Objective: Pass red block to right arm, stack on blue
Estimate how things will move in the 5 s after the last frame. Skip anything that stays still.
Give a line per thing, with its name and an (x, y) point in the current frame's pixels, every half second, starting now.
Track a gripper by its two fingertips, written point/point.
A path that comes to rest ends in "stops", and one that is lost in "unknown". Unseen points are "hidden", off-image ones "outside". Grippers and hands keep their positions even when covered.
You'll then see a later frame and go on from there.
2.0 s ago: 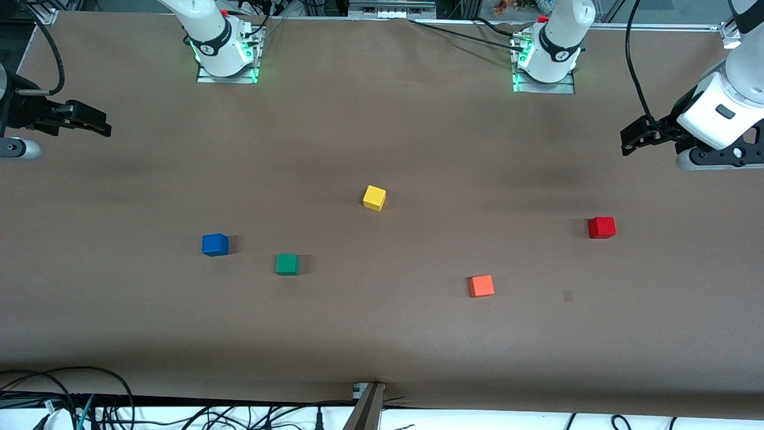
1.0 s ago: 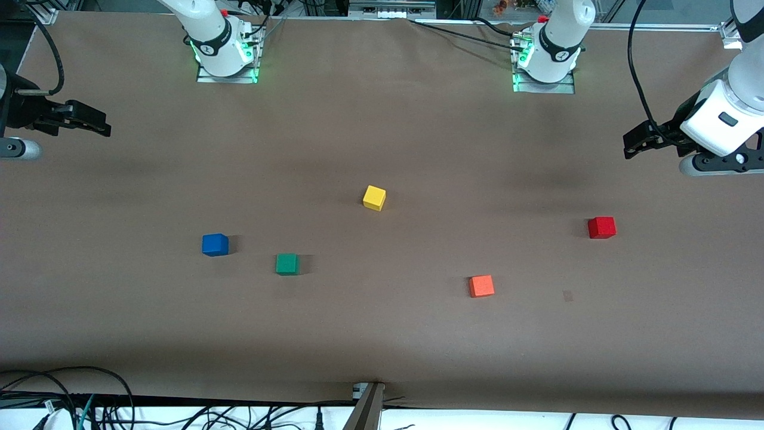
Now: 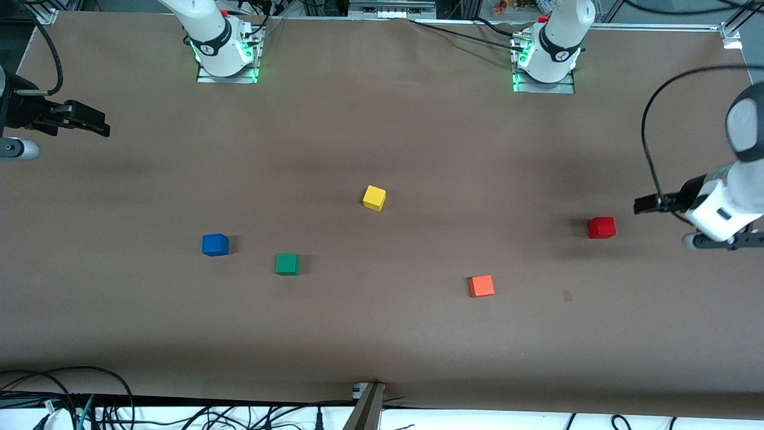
red block: (602, 227) (602, 227) (602, 227) (602, 227) (602, 232) (594, 245) (561, 250) (522, 245) (477, 221) (426, 203) (377, 192)
robot's left gripper: (635, 210)/(676, 209) (605, 236)/(639, 235) (584, 226)/(615, 227) (584, 225)/(615, 227) (587, 226)/(605, 228) (590, 242)/(609, 249) (553, 243)/(569, 254) (511, 237)/(524, 252) (472, 211)/(479, 231) (425, 190)/(425, 214) (372, 180)/(373, 204)
robot's right gripper: (59, 131)/(106, 132) (59, 131)/(106, 132) (59, 132)/(106, 133) (59, 133)/(106, 134) (59, 133)/(106, 134) (58, 134)/(106, 135) (85, 149)/(128, 148) (147, 165)/(179, 162) (223, 184)/(238, 180) (293, 196)/(295, 194) (335, 202)/(338, 203)

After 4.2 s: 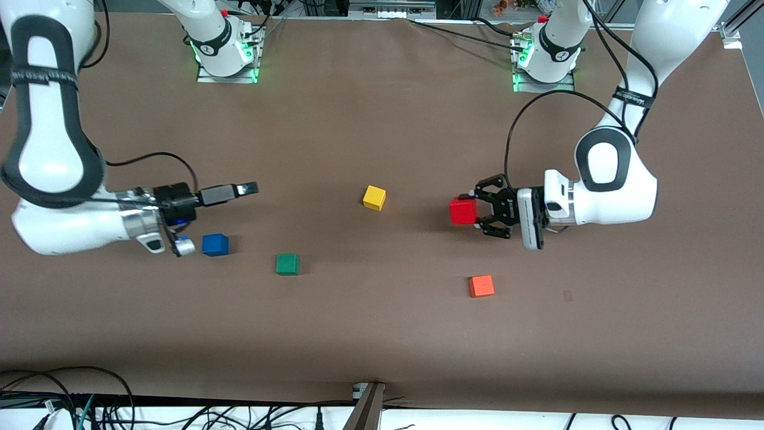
red block: (463, 211) (410, 199) (370, 191) (354, 191) (351, 196) (351, 198) (347, 198) (330, 205) (312, 211) (289, 219) (257, 228)
robot's left gripper: (460, 199)/(464, 220) (405, 185)/(404, 209) (361, 177)/(363, 201) (351, 182)/(353, 206) (346, 185)/(349, 208) (347, 186)/(350, 210) (346, 186)/(349, 209) (346, 186)/(349, 210) (346, 175)/(351, 215) (366, 183)/(371, 224) (416, 192)/(418, 231)
robot's right gripper: (246, 189)/(256, 186) (312, 200)/(312, 200) (339, 201)/(342, 202) (340, 197)/(342, 198) (340, 195)/(342, 197) (344, 197)/(347, 199) (348, 200)/(352, 201) (350, 200)/(353, 201) (331, 209)/(335, 208) (270, 222)/(283, 218) (203, 247)/(223, 242)

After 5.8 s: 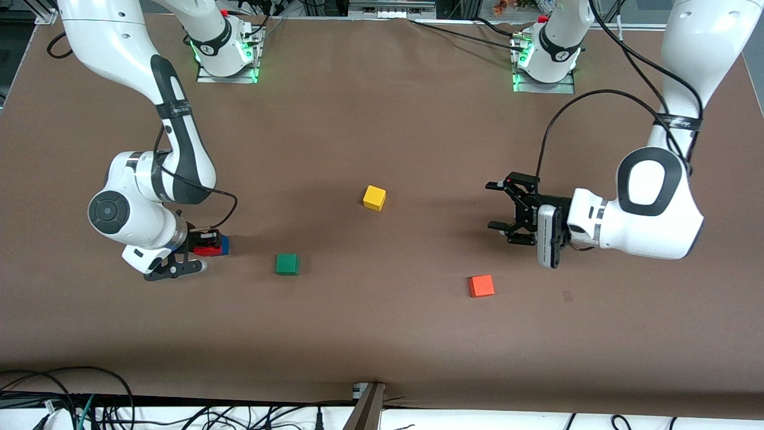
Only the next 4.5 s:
robot's left gripper: (486, 186)/(488, 222) (520, 175)/(530, 208) (562, 166)/(591, 189) (615, 155)/(661, 168) (649, 163)/(702, 170) (633, 145)/(683, 147) stops
robot's right gripper: (196, 250)/(215, 246) (194, 247)/(214, 244) (197, 245)/(217, 242) (196, 243)/(216, 241) (195, 244)/(215, 242) (191, 245)/(213, 243) (163, 243)/(200, 240) (121, 211)/(164, 209) (83, 175)/(130, 173) (59, 125)/(108, 122)

